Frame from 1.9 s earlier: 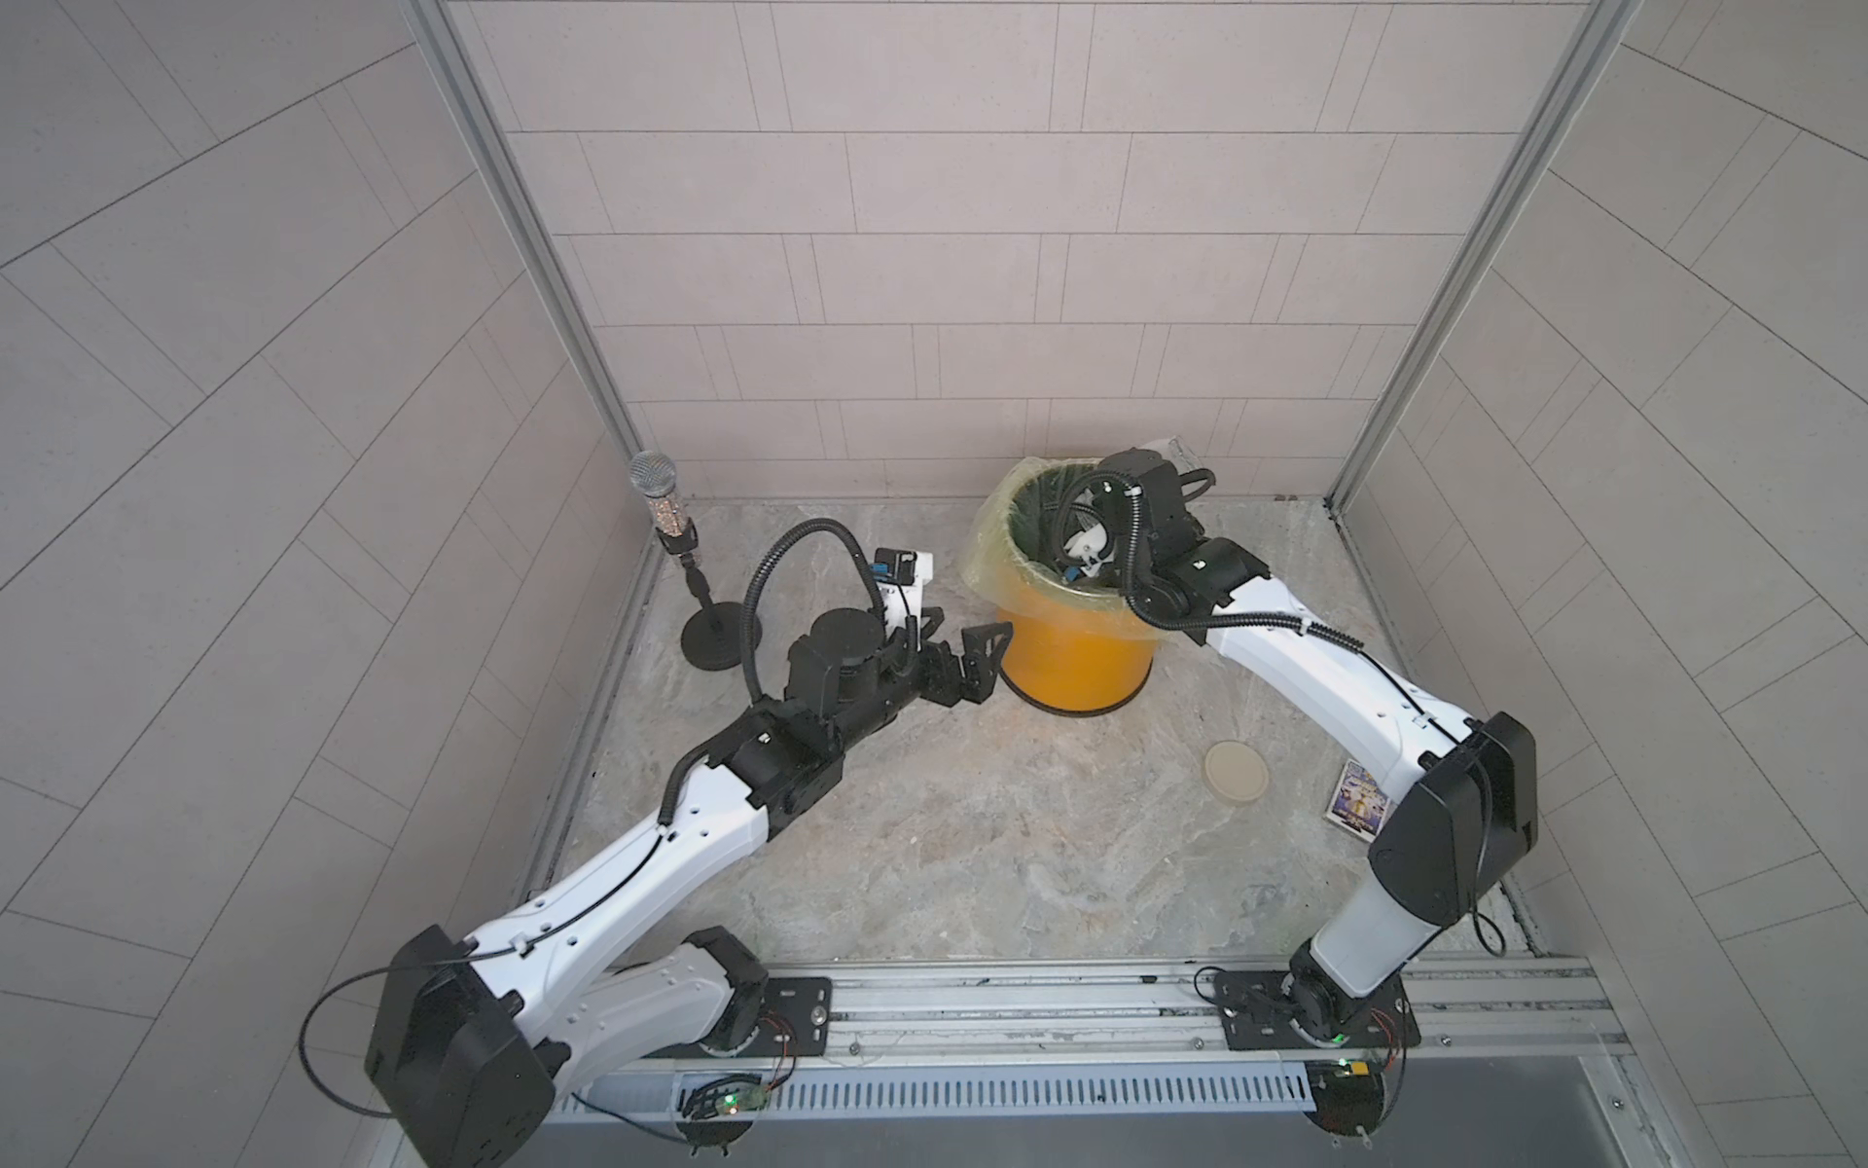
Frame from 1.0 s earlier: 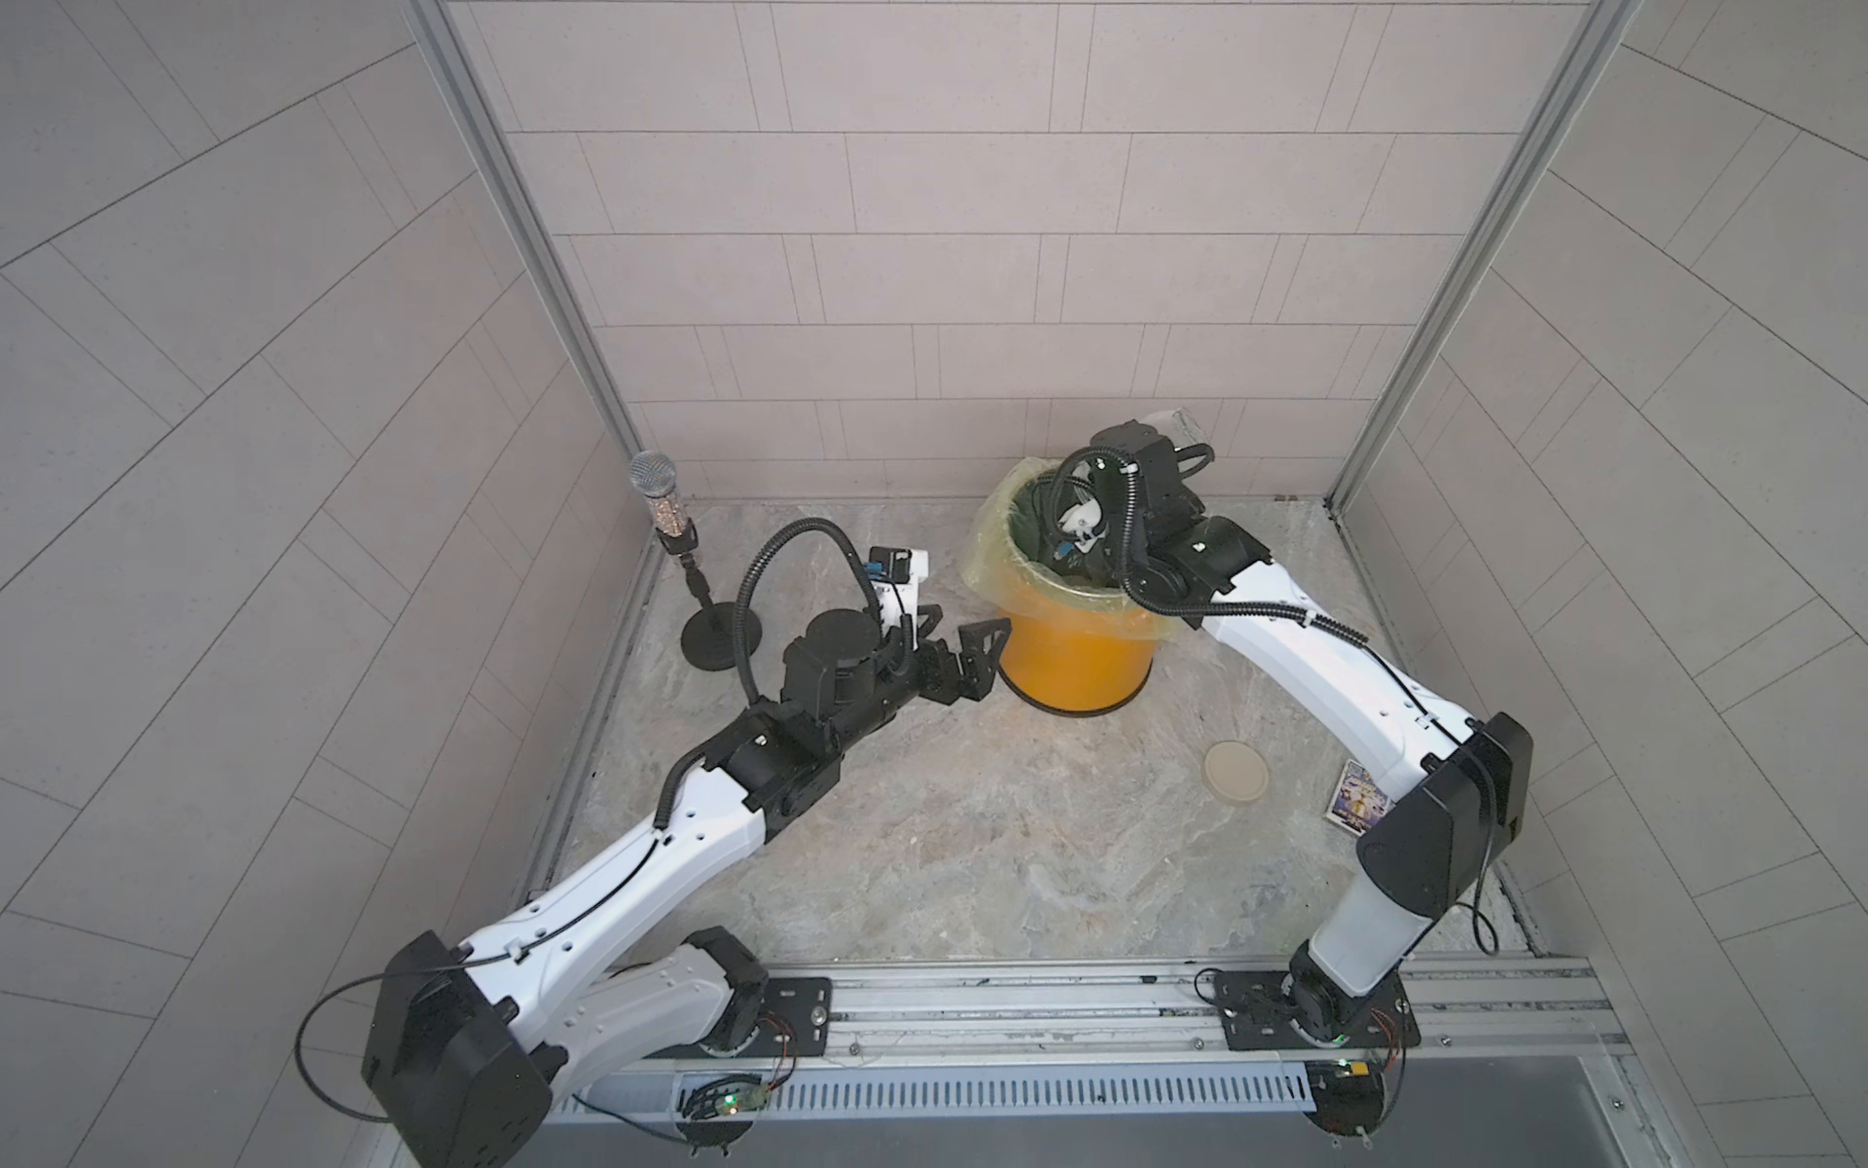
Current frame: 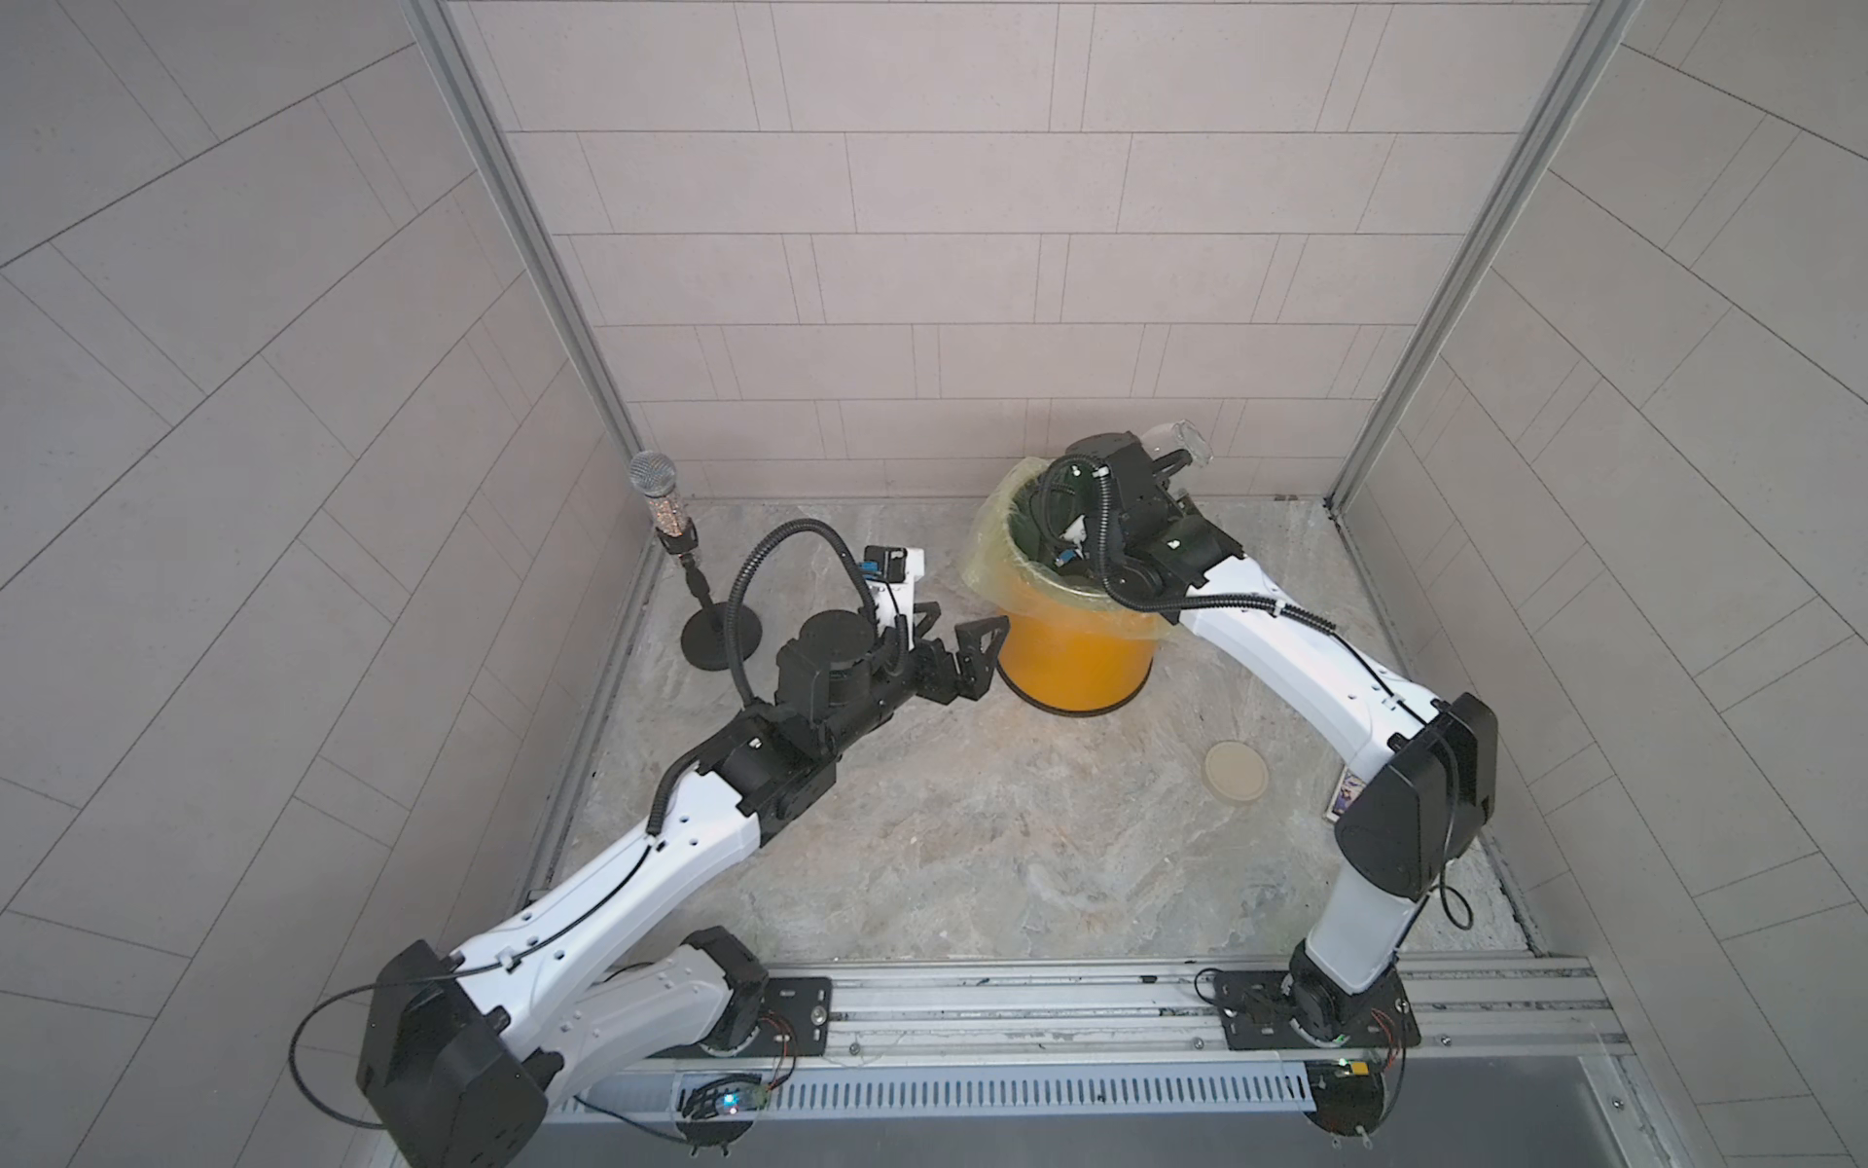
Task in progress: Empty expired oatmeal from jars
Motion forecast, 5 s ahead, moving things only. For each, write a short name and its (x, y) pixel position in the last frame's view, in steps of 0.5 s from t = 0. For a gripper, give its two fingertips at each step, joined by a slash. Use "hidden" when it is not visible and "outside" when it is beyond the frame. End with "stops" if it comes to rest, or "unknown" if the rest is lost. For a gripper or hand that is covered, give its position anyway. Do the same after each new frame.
right gripper: (1135, 435)/(1191, 473) (1141, 436)/(1194, 479) (1144, 440)/(1198, 486) (1150, 441)/(1203, 497) (1154, 460)/(1208, 516) (1143, 455)/(1196, 511) (1140, 454)/(1191, 511) (1143, 453)/(1194, 512) (1161, 415)/(1213, 479) (1167, 428)/(1219, 491) (1161, 448)/(1211, 508)

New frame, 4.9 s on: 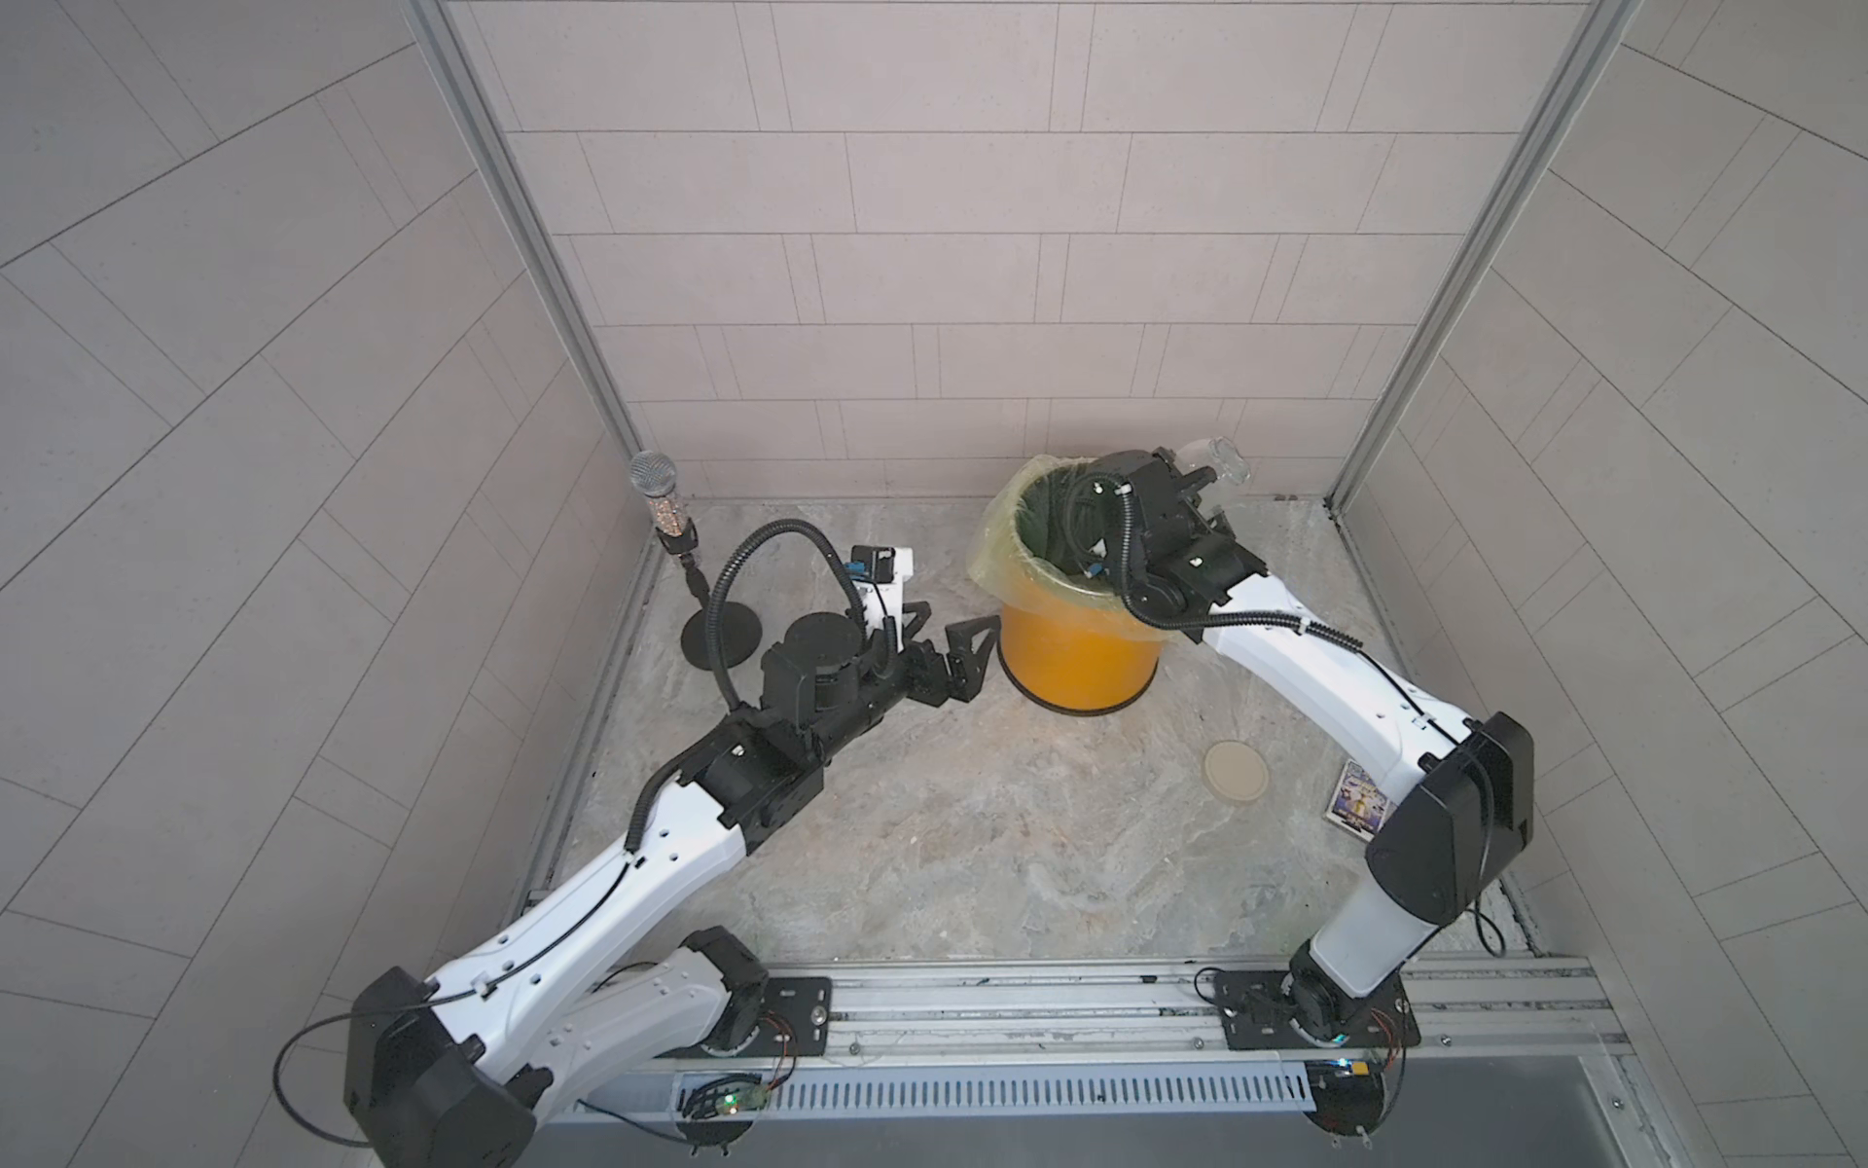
clear glass jar: (1200, 476) (1173, 471) (1179, 482) (1156, 488) (1185, 485) (1203, 628) (1162, 724) (1135, 721) (1109, 701) (1074, 698) (1065, 704)
left gripper: (998, 616)/(928, 602) (996, 614)/(926, 602) (998, 616)/(928, 604) (998, 616)/(928, 604) (998, 622)/(928, 607) (1001, 625)/(934, 610) (1016, 660)/(952, 639) (1050, 683)/(995, 657) (1077, 692)/(1033, 663) (1071, 692)/(1045, 672) (1054, 695)/(1042, 683)
right gripper: (1167, 450)/(1217, 511) (1148, 466)/(1192, 474) (1173, 520)/(1194, 412) (1165, 537)/(1197, 423) (1191, 543)/(1220, 458) (1205, 701)/(1249, 610) (1156, 797)/(1203, 704) (1129, 783)/(1172, 696) (1103, 753)/(1141, 675) (1074, 753)/(1109, 672) (1068, 762)/(1103, 680)

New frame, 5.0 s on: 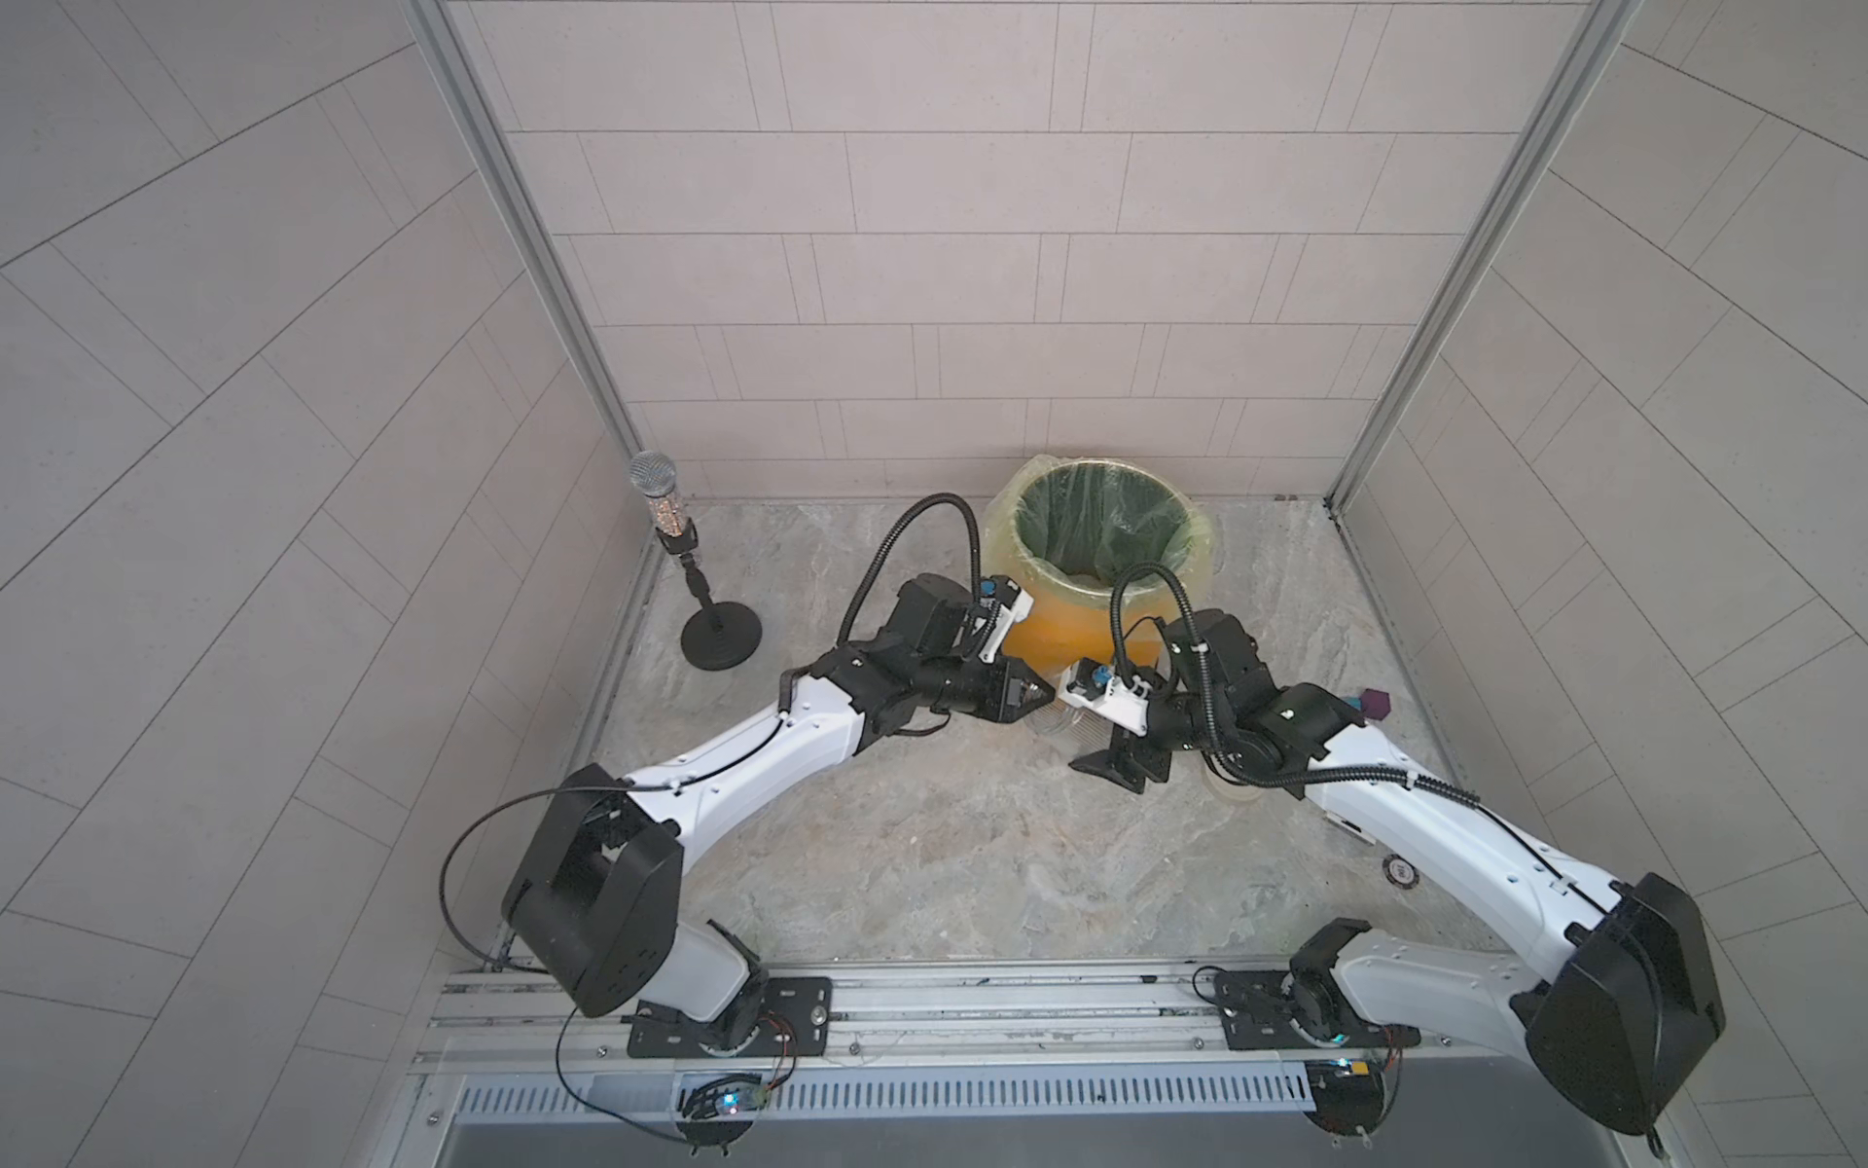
clear glass jar: (1065, 704) (1058, 707) (1051, 710) (1041, 707) (1028, 706) (1013, 721) (991, 743) (985, 734) stops
left gripper: (1054, 695)/(1042, 683) (1046, 701)/(1037, 689) (1039, 704)/(1030, 692) (1030, 705)/(1022, 693) (1017, 707)/(1009, 696) (998, 713)/(991, 705) (984, 727)/(974, 721) (984, 727)/(970, 718) (984, 727)/(966, 716) (971, 690)/(926, 676) (855, 639)/(794, 629)
right gripper: (1068, 762)/(1103, 680) (1062, 770)/(1096, 685) (1056, 771)/(1089, 685) (1048, 769)/(1079, 680) (1049, 768)/(1078, 677) (1099, 782)/(1129, 691) (1139, 793)/(1175, 702) (1144, 802)/(1181, 709) (1150, 811)/(1187, 715) (1159, 778)/(1203, 699) (1191, 721)/(1259, 694)

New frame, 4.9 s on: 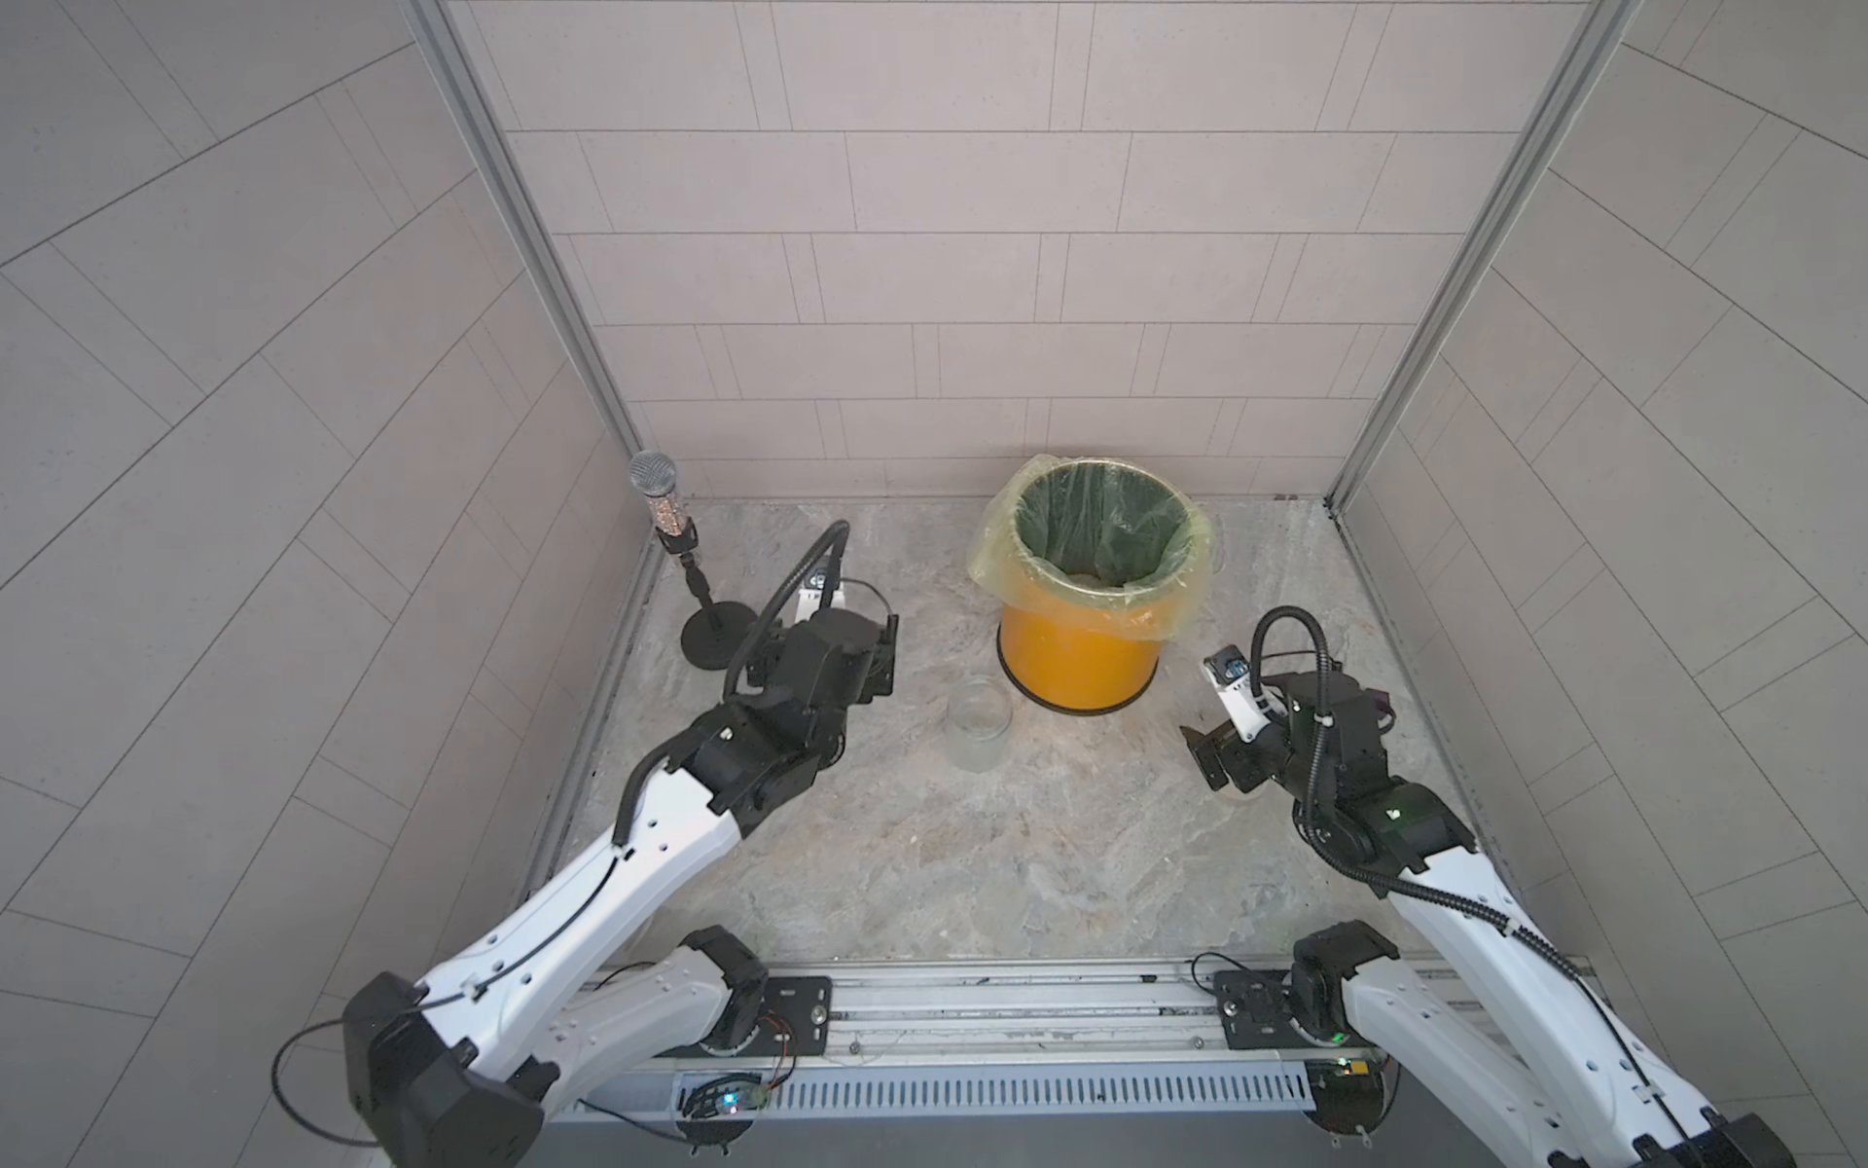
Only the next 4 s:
left gripper: (893, 619)/(832, 607) (750, 695)/(689, 689) (769, 693)/(708, 689) (806, 680)/(715, 680) (829, 666)/(715, 672) stops
right gripper: (1182, 727)/(1249, 692) (1217, 704)/(1287, 698) (1209, 685)/(1281, 681) (1207, 660)/(1280, 659) stops

